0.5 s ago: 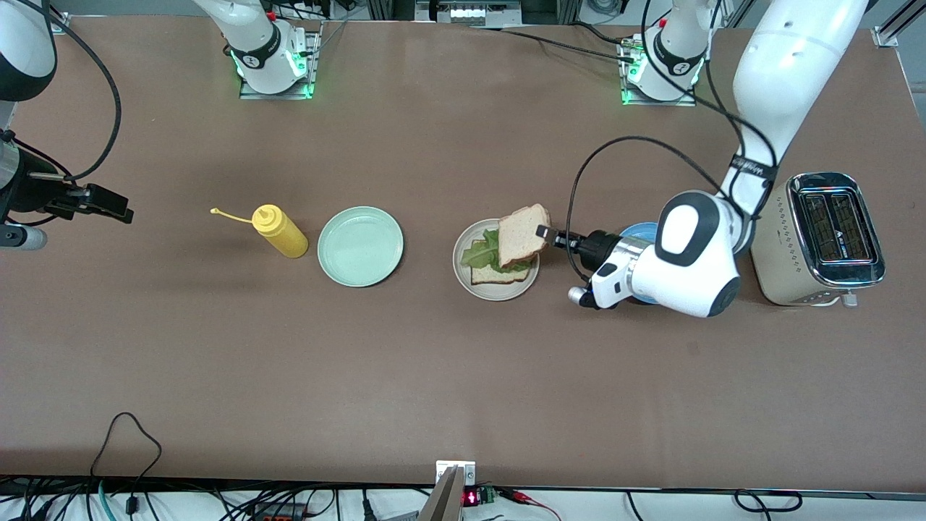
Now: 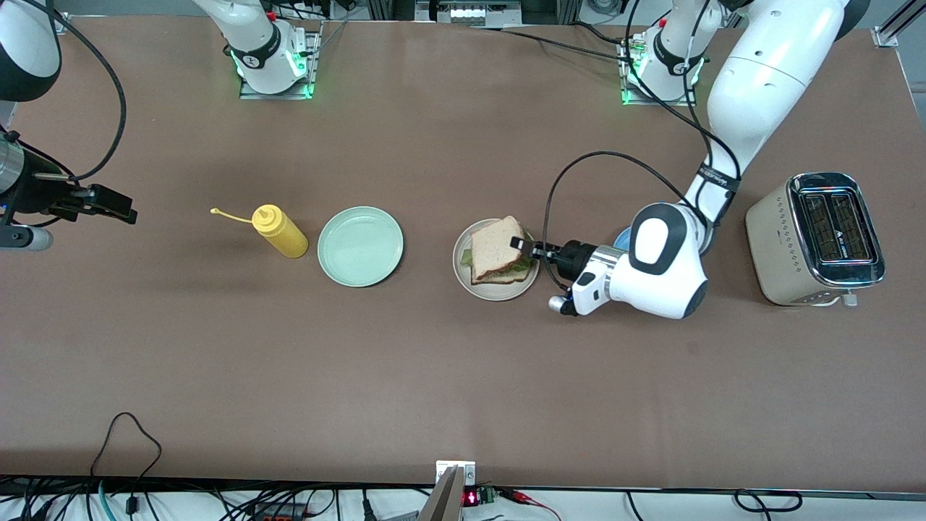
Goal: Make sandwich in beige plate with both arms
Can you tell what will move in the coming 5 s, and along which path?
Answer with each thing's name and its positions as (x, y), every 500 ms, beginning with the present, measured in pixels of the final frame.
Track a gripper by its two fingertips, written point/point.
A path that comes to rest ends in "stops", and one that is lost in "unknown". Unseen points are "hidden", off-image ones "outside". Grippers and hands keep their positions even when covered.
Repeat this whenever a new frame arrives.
robot's left gripper: (511, 241)/(513, 241) (509, 245)/(511, 245) (511, 247)/(514, 248) (515, 252)/(529, 255) (533, 265)/(553, 273) (564, 263)/(593, 279) (633, 268)/(674, 284) (766, 261)/(824, 266) (801, 211)/(858, 210) (786, 194)/(842, 193) unknown
robot's right gripper: (77, 216)/(131, 219) (86, 222)/(140, 221) (95, 229)/(148, 227) (97, 233)/(150, 231) (99, 232)/(150, 232) (93, 232)/(146, 232) (101, 226)/(153, 226) (101, 224)/(153, 224) (103, 212)/(156, 213) (103, 210)/(156, 211) unknown

